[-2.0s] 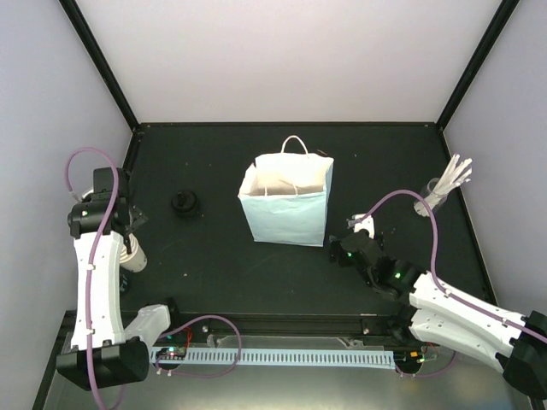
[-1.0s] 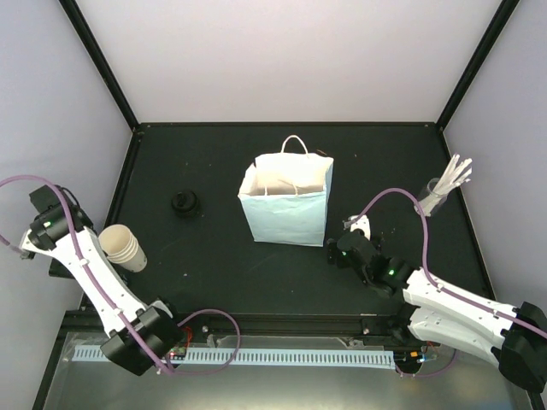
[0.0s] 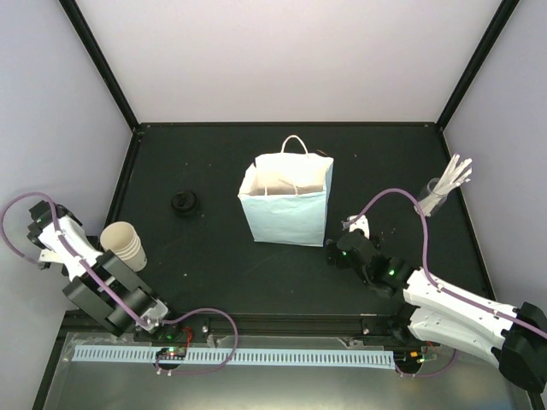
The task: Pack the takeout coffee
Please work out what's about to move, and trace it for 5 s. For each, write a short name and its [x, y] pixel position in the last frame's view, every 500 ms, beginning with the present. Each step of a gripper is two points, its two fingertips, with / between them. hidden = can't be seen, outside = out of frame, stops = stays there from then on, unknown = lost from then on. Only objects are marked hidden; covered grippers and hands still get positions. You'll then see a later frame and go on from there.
left gripper: [99, 256]/[85, 284] [100, 259]/[85, 286] [97, 255]/[82, 282] [98, 257]/[85, 283] [99, 259]/[87, 283] [99, 262]/[89, 281] [98, 267]/[92, 278] [95, 269]/[91, 275] [91, 269]/[87, 275] [89, 268]/[86, 274] [96, 267]/[90, 278]

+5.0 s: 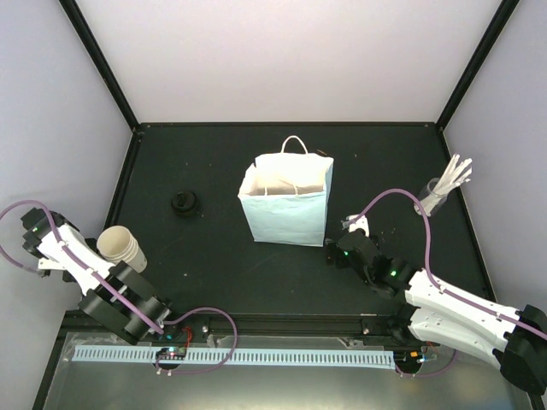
black paper cup (outer): hidden hidden hidden hidden hidden hidden hidden [90, 286] [81, 280] [68, 269] [79, 230]
black paper cup (inner): hidden hidden hidden hidden hidden hidden hidden [88, 286] [80, 280] [67, 269] [78, 232]
left gripper: [97, 267]/[91, 278] [97, 266]/[89, 281] [100, 265]/[90, 283] [102, 267]/[92, 283] [101, 269]/[94, 280] [99, 270]/[95, 277] [97, 270]/[93, 276] [94, 269]/[91, 275] [86, 263]/[83, 269] [75, 249]/[72, 255] [80, 221]/[78, 226]

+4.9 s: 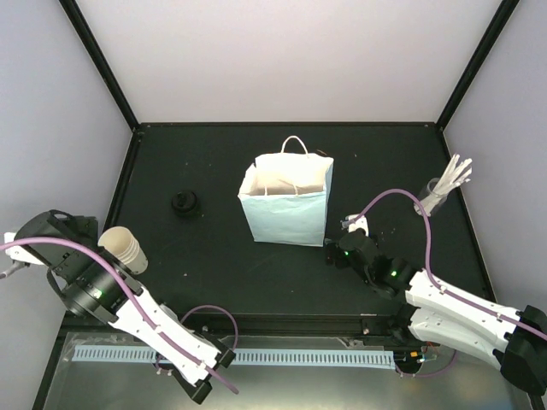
black paper cup (outer): [77, 236] [96, 188] [167, 178] [188, 215] [221, 254] [239, 262] [242, 263] [245, 264] [245, 265] stops
black paper cup (inner): [75, 237] [94, 192] [163, 179] [184, 215] [218, 253] [236, 261] [238, 262] [241, 263] stops
left gripper: [79, 225]/[75, 231] [93, 192]/[96, 195] [158, 175]/[159, 180] [182, 211]/[182, 215] [218, 247]/[217, 251] [235, 254]/[234, 258] [237, 255]/[236, 259] [239, 256]/[238, 259] stops
right gripper: [329, 261]/[327, 243] [328, 261]/[326, 243] [328, 261]/[326, 243] [324, 260]/[325, 239] [302, 258]/[318, 236] [264, 291]/[273, 255] [255, 288]/[265, 254] [247, 284]/[257, 253] [246, 279]/[254, 254] stops

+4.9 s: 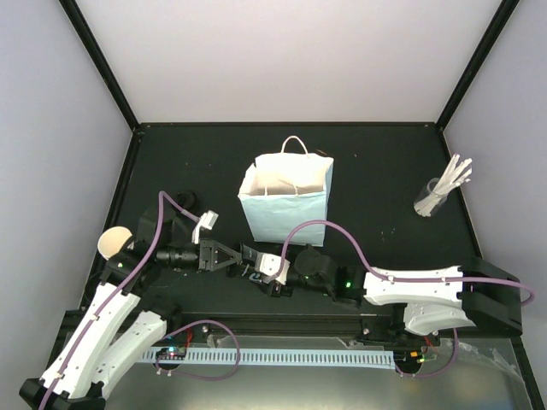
black paper cup (outer): [249, 265] [254, 266] [268, 271] [276, 273] [280, 273] [283, 273] [284, 273] [282, 273] stops
black paper cup (inner): [244, 263] [241, 261] [222, 243] [203, 233] [187, 231] [170, 229] [162, 228] stops
left gripper: [242, 255]/[241, 259] [239, 255]/[238, 258] [219, 238]/[219, 242] [203, 227]/[203, 231] [190, 223]/[191, 226] [177, 219]/[179, 222] [182, 216]/[184, 221] [202, 214]/[203, 224] [239, 241]/[238, 248] [262, 259]/[260, 263] [267, 262]/[265, 267]
right gripper: [249, 278]/[256, 254] [255, 280]/[263, 254] [265, 284]/[274, 258] [273, 286]/[283, 260] [278, 287]/[288, 261] [283, 288]/[293, 261] [284, 288]/[295, 262] [282, 289]/[293, 262] stops

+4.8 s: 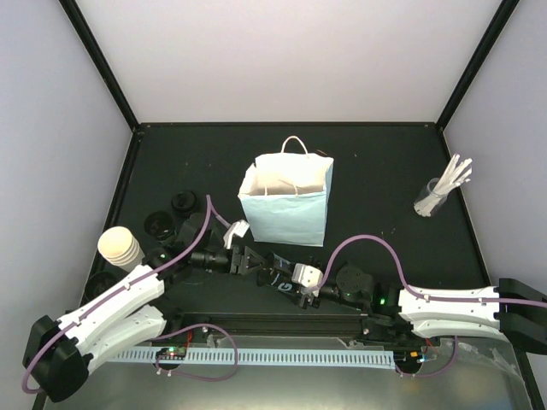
black paper cup (outer): [279, 274] [277, 274] [272, 269] [265, 267] [259, 268] stops
left gripper: [267, 261]/[265, 266] [267, 265]/[266, 268] [260, 261]/[259, 265] [252, 259]/[251, 263] [247, 260]/[245, 264] [250, 261]/[244, 266] [253, 256]/[242, 260] [241, 249]/[228, 250] [211, 225]/[207, 236] [203, 206]/[195, 215] [203, 191]/[185, 193]
right gripper: [280, 289]/[291, 262] [276, 290]/[288, 259] [275, 292]/[288, 257] [285, 291]/[287, 261] [299, 288]/[286, 268] [302, 287]/[290, 265] [306, 286]/[294, 264] [308, 276]/[301, 253] [316, 272]/[311, 248] stops

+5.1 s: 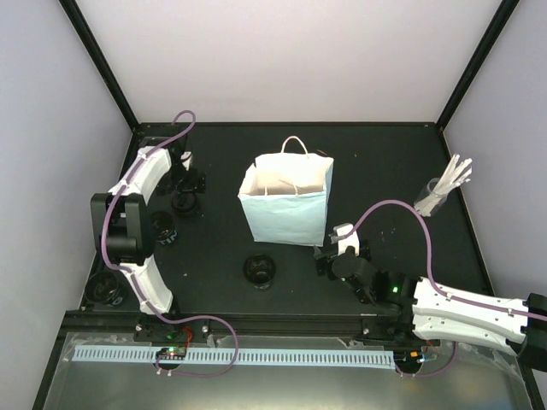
black cup lid: [185, 202] [185, 202] [185, 202] [185, 201] [184, 199] [183, 195] [184, 195] [195, 198] [221, 234] [242, 256] [255, 267]
left gripper: [203, 190]/[185, 191] [200, 188]/[180, 190] [197, 190]/[178, 191] [193, 191]/[181, 192] [189, 191]/[183, 191] [187, 186]/[182, 186] [188, 187]/[184, 187] [198, 190]/[193, 190] [221, 230]/[217, 233] [241, 253]/[237, 257] [255, 265]/[251, 268]
right gripper: [320, 273]/[315, 249] [319, 274]/[313, 249] [319, 274]/[313, 249] [318, 274]/[312, 248] [318, 274]/[311, 248] [318, 274]/[311, 248] [318, 274]/[311, 248] [318, 274]/[311, 248] [318, 276]/[310, 249] [315, 281]/[305, 254] [310, 286]/[297, 263]

